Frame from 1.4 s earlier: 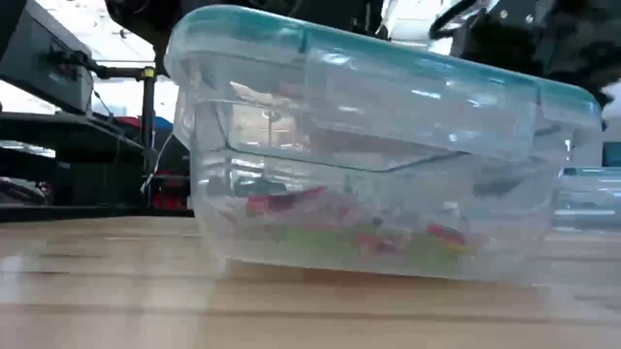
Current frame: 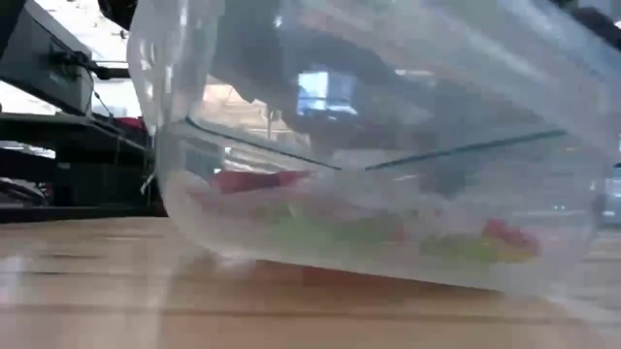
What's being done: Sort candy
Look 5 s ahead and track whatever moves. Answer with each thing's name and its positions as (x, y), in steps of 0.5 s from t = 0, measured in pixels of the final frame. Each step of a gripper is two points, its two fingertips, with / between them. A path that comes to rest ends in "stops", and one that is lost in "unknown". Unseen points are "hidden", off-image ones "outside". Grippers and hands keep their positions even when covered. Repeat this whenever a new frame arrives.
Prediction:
clear candy container with teal lid: (376, 126) (393, 129) (342, 148) (303, 160) (306, 159) (330, 165) (350, 170) (335, 171) (296, 174) (222, 182) (160, 188)
robot's left gripper: (419, 197)/(425, 193) (422, 193)/(429, 189) (402, 111)/(407, 101) (251, 64)/(254, 49) (287, 134)/(293, 125) (295, 203)/(302, 200) (302, 203)/(309, 199) (322, 89)/(325, 78) (369, 158)/(370, 149) (296, 192)/(299, 194) (277, 49)/(277, 43)
robot's right gripper: (434, 183)/(420, 182) (433, 174)/(417, 173) (491, 136)/(480, 137) (391, 88)/(391, 108) (350, 158)/(365, 185) (354, 172)/(362, 186) (352, 162)/(354, 168) (409, 10)/(397, 50) outside/(460, 12) (503, 13)/(491, 37) (400, 20)/(394, 37)

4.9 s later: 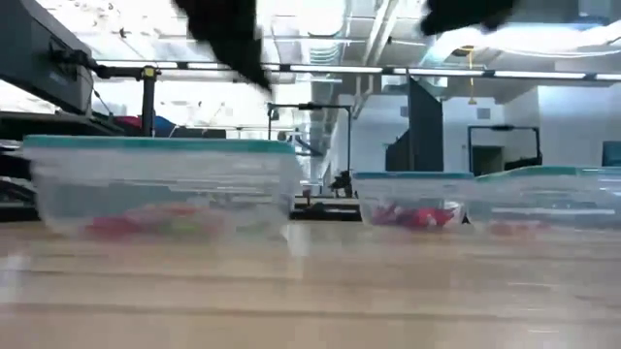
clear candy container with teal lid: (163, 188) (146, 189) (146, 189) (146, 189) (143, 189) (139, 189) (136, 189) stops
robot's left gripper: (279, 93)/(278, 89) (243, 39)/(243, 39) (214, 54)/(214, 54) (215, 58)/(215, 58) (208, 92)/(208, 92) (154, 149)/(153, 148) (138, 152)/(138, 152) (140, 77)/(139, 77) stops
robot's right gripper: (432, 11)/(426, 29) (373, 44)/(372, 46) (469, 63)/(468, 64) (481, 99)/(480, 100) (480, 116)/(479, 116) stops

